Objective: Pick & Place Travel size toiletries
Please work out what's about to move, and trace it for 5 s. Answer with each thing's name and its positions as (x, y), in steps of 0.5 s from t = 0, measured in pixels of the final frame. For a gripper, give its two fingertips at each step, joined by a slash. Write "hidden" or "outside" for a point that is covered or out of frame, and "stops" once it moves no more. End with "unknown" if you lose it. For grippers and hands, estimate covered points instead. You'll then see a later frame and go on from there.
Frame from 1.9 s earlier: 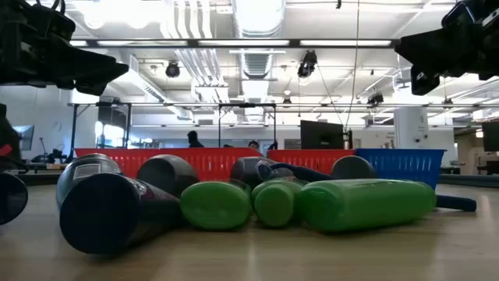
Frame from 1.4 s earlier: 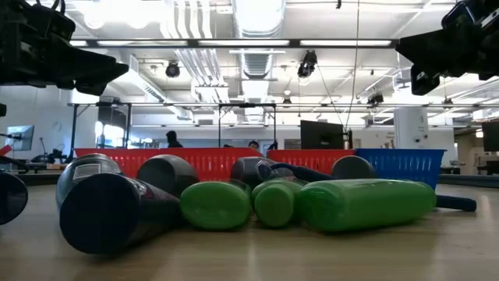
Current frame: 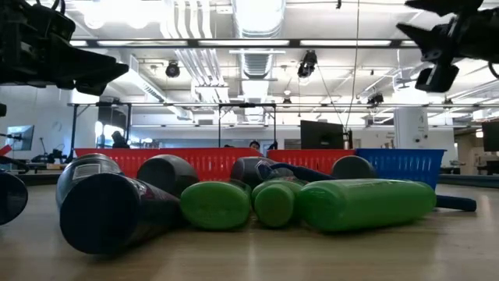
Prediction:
blue razor: (394, 199) (394, 199) (394, 199) (394, 199) (394, 199) (391, 184) (377, 147) (359, 114) hidden hidden hidden
blue razor: (312, 176) (312, 176) (312, 176) (312, 176) (312, 176) (329, 176) (364, 181) (384, 197) stops
dark grey bottle: (352, 174) (352, 174) (352, 174) (352, 174) (352, 174) (358, 174) (367, 174) stops
robot's right gripper: (403, 6)/(395, 27) (449, 75)/(445, 95) (465, 141)/(426, 147) (434, 194)/(403, 187) (428, 218)/(407, 210) (410, 202)/(407, 201) (384, 138)/(383, 139) (361, 118)/(365, 119) (390, 166)/(396, 167) (351, 124)/(372, 132) (468, 169)/(423, 169)

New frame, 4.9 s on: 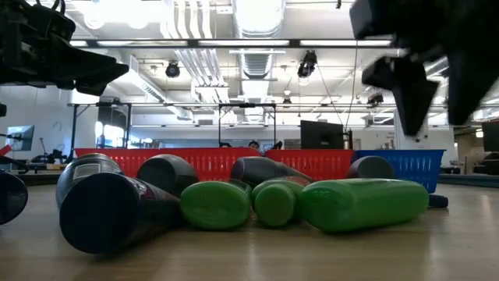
blue razor: (384, 197) hidden (382, 184) (384, 108) hidden hidden hidden hidden hidden hidden hidden
robot's right gripper: (457, 134)/(413, 141) (434, 217)/(403, 206) (427, 184)/(422, 184) (386, 116)/(392, 118) (385, 160)/(397, 163) (371, 90)/(370, 104) (440, 129)/(369, 129) (430, 127)/(342, 127) (433, 117)/(363, 110) (364, 109)/(354, 114) (392, 90)/(419, 103)

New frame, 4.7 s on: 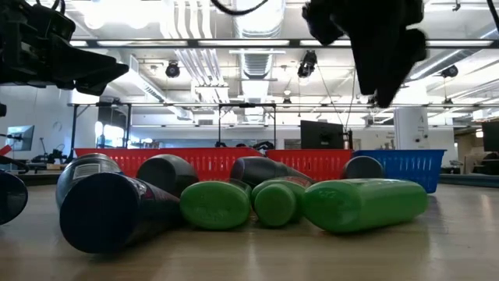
dark grey bottle: (363, 174) (363, 174) (363, 174) (363, 174) (363, 174) (380, 174) (398, 175) (412, 158) (406, 134) (303, 106) (296, 148)
robot's right gripper: (371, 94)/(386, 108) (403, 92)/(425, 105) (392, 100)/(428, 111) (349, 119)/(411, 129) (336, 143)/(393, 147) (349, 175)/(403, 180) (368, 197)/(413, 200) (369, 197)/(406, 198) (410, 150)/(452, 150) (277, 122)/(304, 129) (276, 165)/(310, 170)

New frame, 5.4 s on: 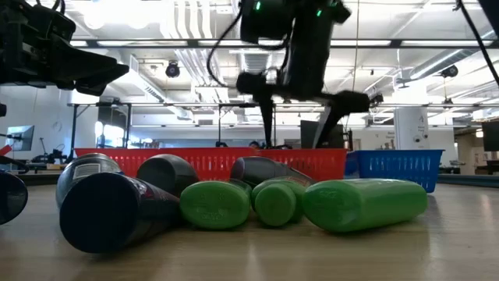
dark grey bottle: (273, 176) (273, 176) (273, 176) (273, 176) (273, 176) (268, 176) (272, 176) (280, 175) (288, 174) (295, 114) (310, 126)
green oval bottle: (364, 205) (364, 205) (364, 205) (364, 205) (364, 205) (391, 207) (400, 208) stops
green bottle with round cap: (280, 201) (280, 201) (280, 201) (281, 201) (284, 201) (294, 200) (298, 202) (301, 203) stops
robot's right gripper: (269, 146)/(313, 154) (251, 80)/(294, 116) (268, 76)/(263, 100) (292, 140)/(267, 142) (299, 174)/(271, 165) (281, 174)/(260, 165) (298, 190)/(267, 182) (297, 189)/(269, 185) (291, 189)/(271, 186) (303, 116)/(289, 122) (291, 123)/(314, 127)

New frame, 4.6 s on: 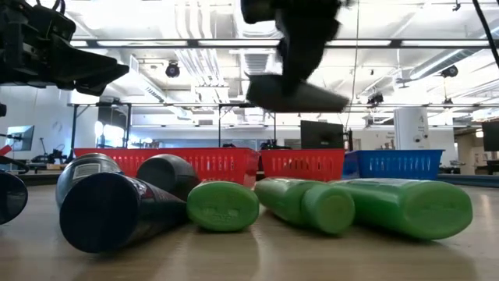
dark grey bottle: (296, 94) (313, 134) hidden hidden hidden hidden hidden hidden hidden hidden hidden
green oval bottle: (401, 208) (401, 208) (401, 208) (401, 208) (401, 208) (401, 208) (401, 208) (398, 204) (391, 196) (340, 134) (274, 68)
green bottle with round cap: (302, 204) (302, 204) (302, 204) (302, 204) (302, 204) (303, 204) (292, 203) (274, 202) stops
robot's right gripper: (284, 96)/(283, 104) (292, 133)/(316, 138) (298, 141)/(334, 147) (322, 118)/(365, 130) (357, 133)/(445, 155) (377, 223)/(473, 223) (332, 203)/(403, 200) (342, 215)/(404, 210) (335, 220)/(394, 220) (301, 136)/(327, 142) (258, 65)/(277, 74)

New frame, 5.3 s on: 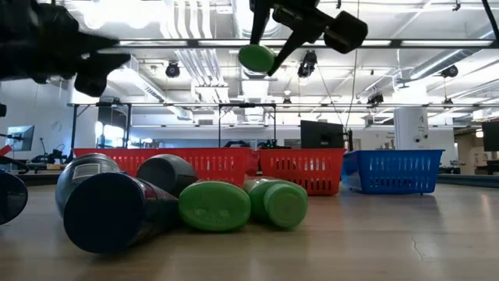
green oval bottle: (257, 59) (246, 62) (227, 65) (220, 70) (220, 71) (220, 72) (221, 73) (219, 72) (209, 74) (173, 92) (136, 110)
robot's left gripper: (127, 60)/(117, 45) (129, 56)/(124, 33) (131, 58)/(126, 38) (166, 67)/(166, 56) (193, 77)/(198, 59) (213, 74)/(223, 56) (212, 78)/(223, 61) (216, 84)/(227, 66) (219, 81)/(225, 69) (204, 102)/(208, 96) (144, 114)/(150, 103)
robot's right gripper: (251, 64)/(267, 73) (237, 63)/(252, 73) (220, 65)/(233, 74) (218, 69)/(228, 78) (217, 69)/(227, 77) (220, 72)/(230, 80) (218, 71)/(228, 79) (213, 65)/(223, 74) (212, 66)/(223, 76) (223, 55)/(243, 73) (248, 52)/(276, 70)

